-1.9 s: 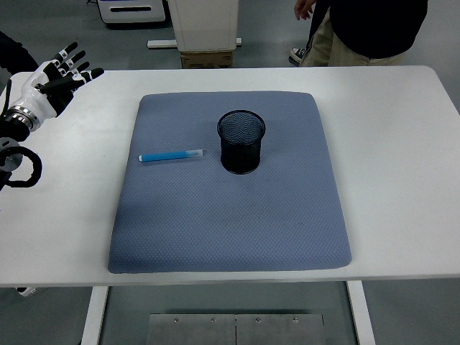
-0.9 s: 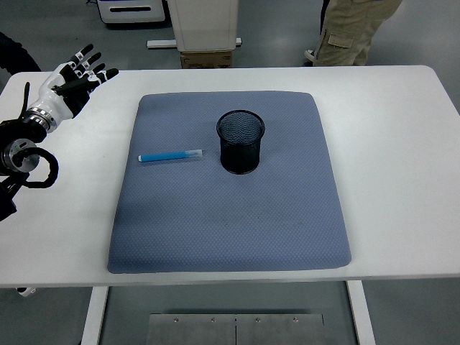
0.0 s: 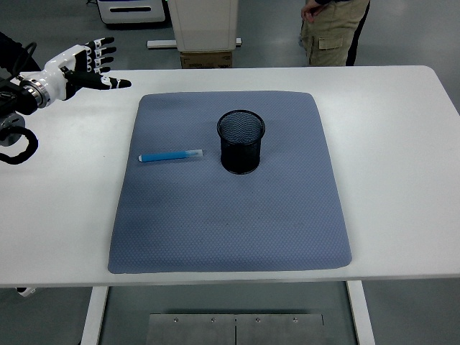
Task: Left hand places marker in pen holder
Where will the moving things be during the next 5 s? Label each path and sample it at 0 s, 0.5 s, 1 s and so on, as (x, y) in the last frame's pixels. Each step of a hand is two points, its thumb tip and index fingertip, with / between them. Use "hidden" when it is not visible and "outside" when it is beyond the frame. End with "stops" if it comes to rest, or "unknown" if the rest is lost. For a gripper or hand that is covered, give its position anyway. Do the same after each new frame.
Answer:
black and white robot hand: (130, 84)/(114, 40) (160, 108)/(161, 58) (169, 134)/(190, 84) (162, 152)/(194, 107) (157, 165)/(194, 125) (159, 175)/(196, 137) (166, 180)/(203, 141) (168, 182)/(203, 149) (171, 179)/(197, 159) (171, 173)/(194, 159) (173, 169)/(192, 161)

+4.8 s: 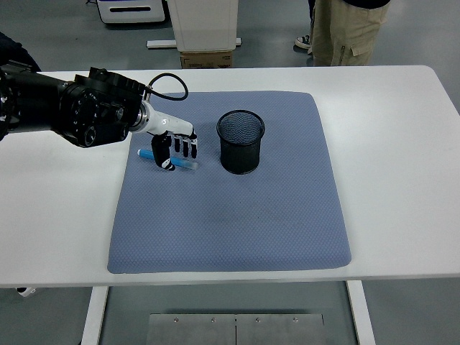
blue marker: (168, 160) (167, 160) (166, 162) (166, 163) (166, 163) (165, 161) (164, 151) (167, 130) (190, 109) (229, 105) (257, 111)
black and white robot hand: (173, 169)/(194, 157) (173, 169)/(190, 165) (175, 169)/(190, 166) (175, 171)/(189, 167) (175, 172)/(189, 168) (173, 171)/(186, 168) (172, 163)/(185, 159) (177, 142)/(190, 138) (201, 120)/(214, 115) (241, 114)/(254, 108) (271, 118)/(283, 108)

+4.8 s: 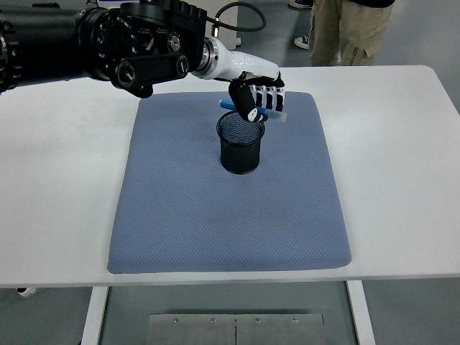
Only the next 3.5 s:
blue marker: (253, 111) (263, 113) (269, 111) (257, 126) (251, 137) (249, 142) (251, 141) (253, 139)
black and white robot hand: (266, 119)/(280, 111) (277, 116)/(288, 105) (284, 110)/(292, 98) (274, 113)/(287, 93) (249, 101)/(260, 59) (206, 89)/(205, 33) (146, 73)/(124, 27) (111, 57)/(74, 19)

